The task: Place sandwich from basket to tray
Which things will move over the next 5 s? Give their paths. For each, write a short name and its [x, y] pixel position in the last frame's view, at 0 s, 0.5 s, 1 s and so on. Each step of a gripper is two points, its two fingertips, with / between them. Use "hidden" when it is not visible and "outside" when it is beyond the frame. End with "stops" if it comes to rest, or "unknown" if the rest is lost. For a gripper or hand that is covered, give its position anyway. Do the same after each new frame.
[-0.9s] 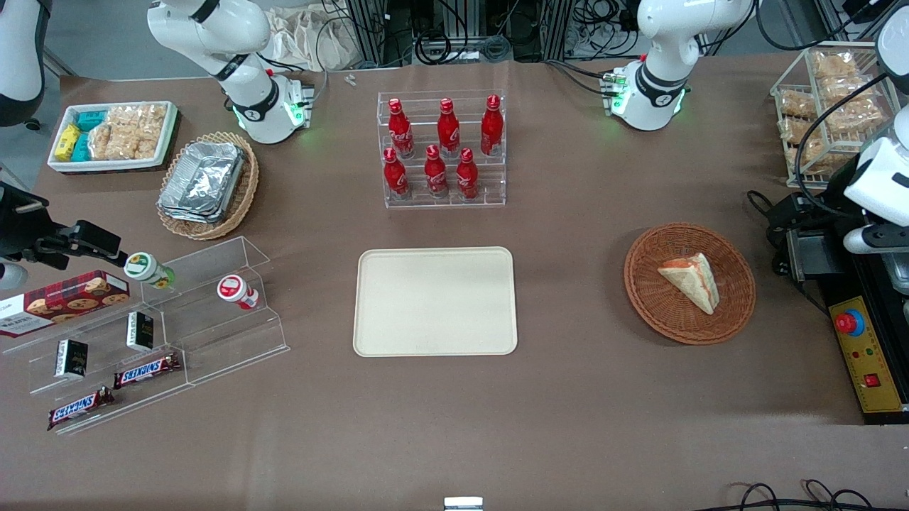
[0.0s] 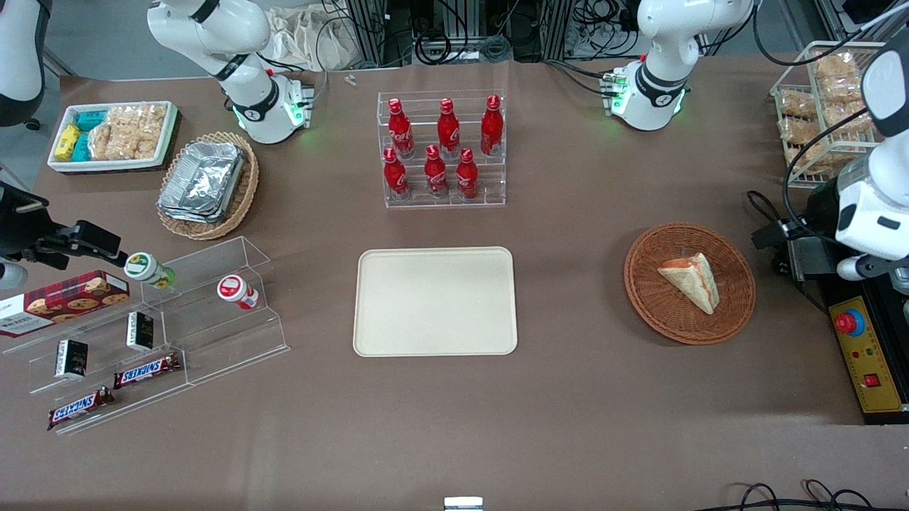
triangular sandwich: [692, 281] [692, 281] [692, 281] [692, 281] [692, 281] [692, 281] [692, 281] [693, 280] [662, 280] [604, 281] [547, 282]
gripper: [757, 246]/[805, 227] [727, 272]/[760, 244] [702, 279]/[728, 251] [700, 284]/[724, 257] [695, 289]/[716, 260] [686, 290]/[705, 261] [683, 286]/[700, 262] [687, 280]/[693, 270] [706, 260]/[711, 253] [662, 242]/[670, 236] [538, 248]/[547, 247]

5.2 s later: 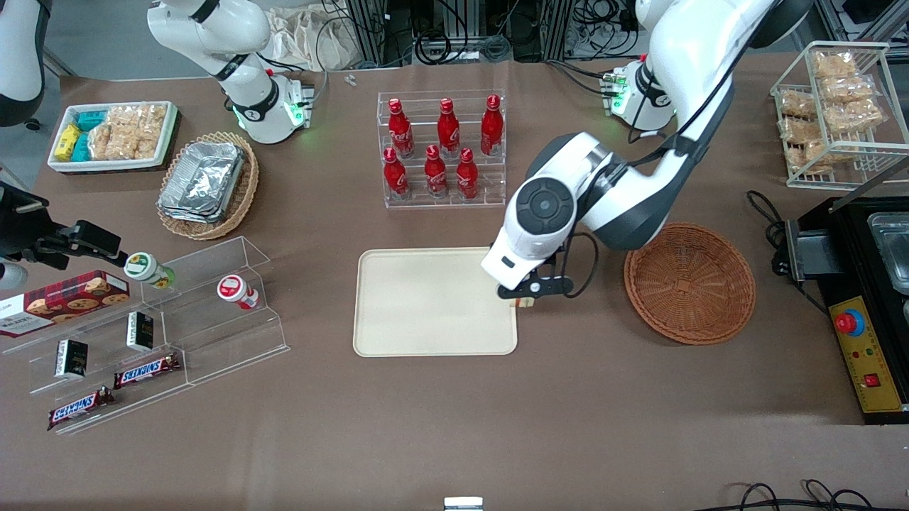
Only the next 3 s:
triangular sandwich: [523, 282] [500, 303] [491, 307] hidden [490, 307] stops
gripper: [518, 258]/[527, 257] [501, 286]/[509, 285] [487, 292]/[495, 291] [480, 305]/[512, 299] [576, 313]/[622, 294] [645, 269]/[694, 251] [671, 255]/[722, 239]

